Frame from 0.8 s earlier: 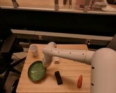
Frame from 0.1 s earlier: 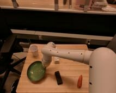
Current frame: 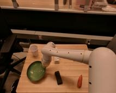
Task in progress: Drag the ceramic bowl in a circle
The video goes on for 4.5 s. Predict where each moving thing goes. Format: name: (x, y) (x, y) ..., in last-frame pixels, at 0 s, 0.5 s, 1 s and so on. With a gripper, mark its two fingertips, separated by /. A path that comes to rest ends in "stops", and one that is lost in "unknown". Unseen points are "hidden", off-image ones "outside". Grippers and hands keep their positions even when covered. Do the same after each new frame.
green ceramic bowl: (36, 71) (37, 71) (37, 71) (37, 70) (38, 69) (39, 69) (39, 70) (39, 70) (41, 71) (42, 71)
robot's right gripper: (46, 68)/(45, 68) (46, 68)/(45, 68) (45, 67)/(44, 67) (46, 66)/(45, 67) (46, 66)/(46, 66) (47, 65)/(46, 65) (49, 65)/(48, 66) (47, 66)/(47, 66) (49, 66)/(49, 66) (49, 66)/(48, 66)

